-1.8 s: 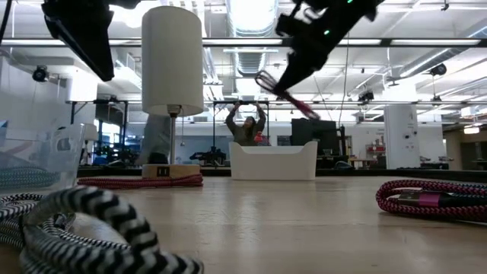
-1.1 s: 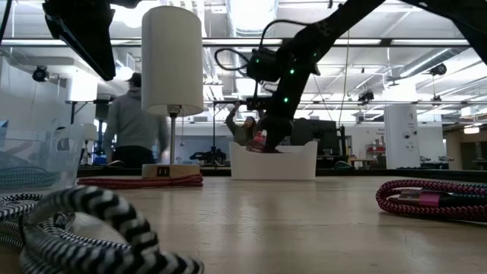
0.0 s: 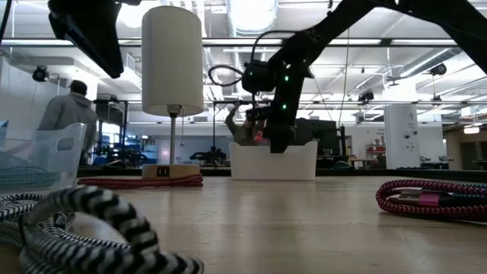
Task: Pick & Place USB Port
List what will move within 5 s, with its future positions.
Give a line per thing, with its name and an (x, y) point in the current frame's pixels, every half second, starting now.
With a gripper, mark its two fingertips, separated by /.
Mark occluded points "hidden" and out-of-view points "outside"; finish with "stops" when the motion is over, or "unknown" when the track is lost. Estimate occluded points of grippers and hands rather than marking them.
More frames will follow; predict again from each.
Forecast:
red braided USB cable: (140, 183) (140, 183) (140, 183) (140, 183) (142, 182) (163, 169) (199, 141) (210, 134) (218, 128) (222, 126) (237, 141)
robot's left gripper: (117, 72)/(120, 69) (151, 78)/(153, 74) (154, 141)/(155, 141) (147, 172)/(147, 174) (146, 182)/(146, 184) (166, 168)/(166, 169) (201, 137)/(201, 136) (210, 132)/(210, 131) (223, 119)/(223, 118) (223, 118)/(224, 117) (224, 118)/(228, 115)
robot's right gripper: (272, 162)/(273, 160) (268, 101)/(270, 101) (289, 84)/(288, 86) (298, 101)/(297, 103) (294, 100)/(294, 101) (288, 99)/(285, 101) (267, 112)/(259, 112) (258, 119)/(250, 114) (257, 119)/(251, 114) (255, 117)/(255, 117) (259, 121)/(259, 120)

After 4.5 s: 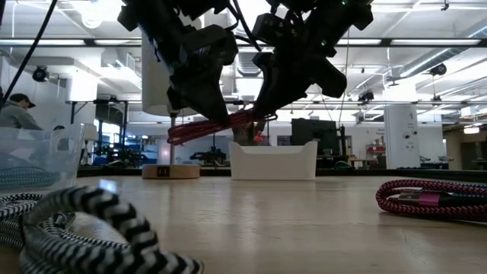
red braided USB cable: (222, 126) (237, 141) (256, 137) (271, 131) (274, 142) (277, 157) hidden hidden hidden hidden hidden
black-and-white braided USB cable: (80, 237) (80, 237) (80, 237) (80, 237) (80, 237) (80, 237) (80, 237) (80, 237) (80, 237) (83, 237) (100, 233)
robot's left gripper: (223, 118)/(224, 117) (224, 118)/(228, 115) (229, 110)/(233, 107) (230, 108)/(233, 106) (230, 108)/(234, 106) (230, 108)/(234, 106) (230, 108)/(234, 106) (231, 107)/(233, 104) (228, 89)/(224, 82) (175, 52)/(147, 29) (111, 147)/outside
robot's right gripper: (255, 117)/(255, 117) (259, 121)/(259, 120) (297, 140)/(297, 140) (295, 107)/(295, 107) (288, 133)/(288, 133) (290, 154)/(290, 153) (288, 154)/(289, 151) (286, 134)/(288, 132) (287, 121)/(288, 121) (301, 109)/(298, 112) (286, 56)/(280, 70)

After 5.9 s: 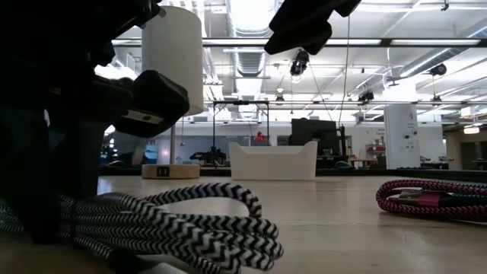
black-and-white braided USB cable: (131, 227) (175, 161) (215, 119) (245, 97) (262, 83) (264, 82) (277, 89) (308, 92) (361, 75) hidden hidden
robot's left gripper: (56, 223)/(45, 225) (137, 158)/(131, 159) (190, 123)/(188, 123) (223, 107)/(222, 107) (241, 82)/(240, 82) (242, 81)/(241, 80) (242, 82)/(240, 79) (242, 82)/(240, 79) (237, 81)/(234, 77) stops
robot's right gripper: (276, 31)/(270, 50) (275, 6)/(268, 27) (268, 64)/(263, 78) (258, 82)/(256, 93) (258, 84)/(256, 93) (262, 93)/(261, 94) (265, 94)/(265, 96) (298, 110)/(298, 112) (376, 82)/(376, 84) outside outside

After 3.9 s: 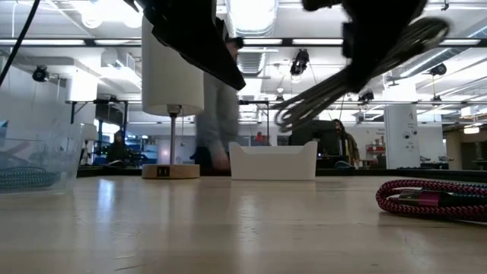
teal braided USB cable: (473, 197) (473, 197) (473, 197) (473, 197) (473, 197) (473, 197) (473, 197) (473, 197) (473, 197) (468, 186) (456, 159)
robot's right gripper: (354, 89)/(354, 91) outside outside outside outside outside outside outside (476, 93)/(472, 101) (479, 161)/(473, 158) outside

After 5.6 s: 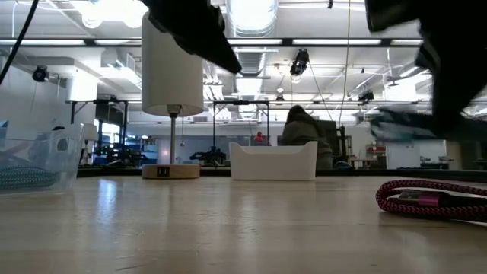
teal braided USB cable: (441, 127) (378, 89) (315, 52) (265, 31) (259, 27) (253, 23) (246, 16) (247, 23) (249, 25) (248, 32) (239, 22)
robot's left gripper: (233, 69)/(230, 64) outside (192, 18)/(188, 6) (221, 26)/(218, 14) (228, 60)/(227, 49) (227, 62)/(230, 47) (232, 50)/(236, 33) (234, 45)/(238, 27) (235, 44)/(238, 26) (234, 46)/(236, 26) (236, 42)/(239, 23)
robot's right gripper: (443, 138)/(442, 138) (352, 15)/(352, 16) outside (242, 3)/(243, 4) outside outside outside outside (235, 4)/(235, 5) (237, 18)/(238, 19) outside

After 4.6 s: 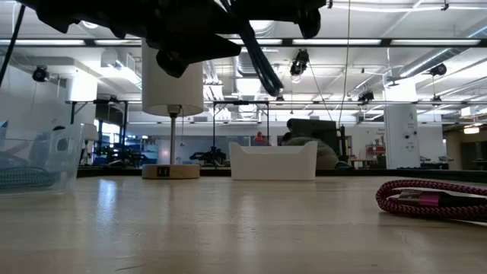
teal braided USB cable: (247, 34) (237, 19) (234, 31) (195, 45) (87, 50) (11, 92) (9, 156) (9, 167) stops
pink-red braided USB cable: (450, 201) (450, 201) (450, 201) (450, 201) (450, 201) (450, 201) (450, 201) (450, 201) (450, 201) (446, 201) (392, 158)
robot's left gripper: (234, 46)/(236, 27) (238, 35)/(241, 15) (240, 27)/(240, 24) (215, 58)/(215, 57) (82, 51)/(81, 49) outside outside outside (93, 54)/(93, 45) (133, 46)/(133, 39) (134, 67)/(135, 61)
robot's right gripper: (234, 14)/(235, 15) outside outside (231, 12)/(237, 25) (237, 13)/(244, 29) (240, 7)/(244, 28) (332, 37)/(325, 69) (413, 111)/(398, 136) (457, 181)/(444, 189) (475, 227)/(460, 225) (365, 166)/(365, 167)

